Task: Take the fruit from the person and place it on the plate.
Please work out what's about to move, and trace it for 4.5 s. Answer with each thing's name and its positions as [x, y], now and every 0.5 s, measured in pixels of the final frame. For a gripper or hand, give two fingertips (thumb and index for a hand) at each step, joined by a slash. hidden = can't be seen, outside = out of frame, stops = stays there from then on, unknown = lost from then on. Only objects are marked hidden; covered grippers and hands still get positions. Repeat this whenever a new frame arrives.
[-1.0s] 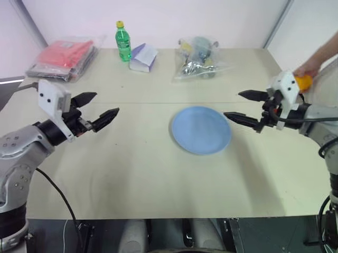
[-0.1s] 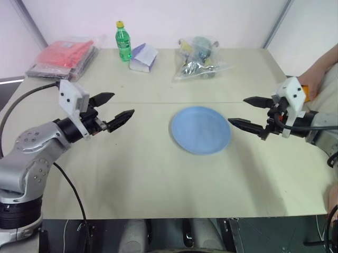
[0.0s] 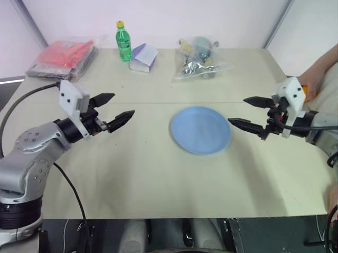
orange-yellow toy corn piece: [303, 93] [259, 74] [163, 35] [172, 37] [168, 37] [167, 38] [168, 38] [179, 49] [203, 104] [203, 123]
left gripper: [115, 94]/[135, 111] [117, 92]/[136, 109] [119, 90]/[138, 107] [132, 51]/[156, 69] [149, 41]/[175, 54] [152, 38]/[176, 51] [157, 41]/[175, 49] [168, 52]/[185, 60] [195, 103]/[205, 113] [194, 116]/[204, 133]
right gripper: [243, 100]/[228, 119] [246, 100]/[230, 119] [243, 98]/[226, 116] [232, 77]/[212, 93] [230, 77]/[210, 94] [230, 77]/[209, 93] [230, 77]/[209, 93] [230, 77]/[210, 94] [254, 106]/[232, 124] [256, 109]/[232, 126]
human hand: [298, 90]/[305, 98] [262, 73]/[249, 75] [161, 25]/[158, 48] [171, 28]/[166, 50] [166, 27]/[163, 49] [165, 28]/[162, 49] [183, 36]/[182, 55] [286, 84]/[283, 93] [283, 85]/[274, 87] [284, 85]/[274, 87]

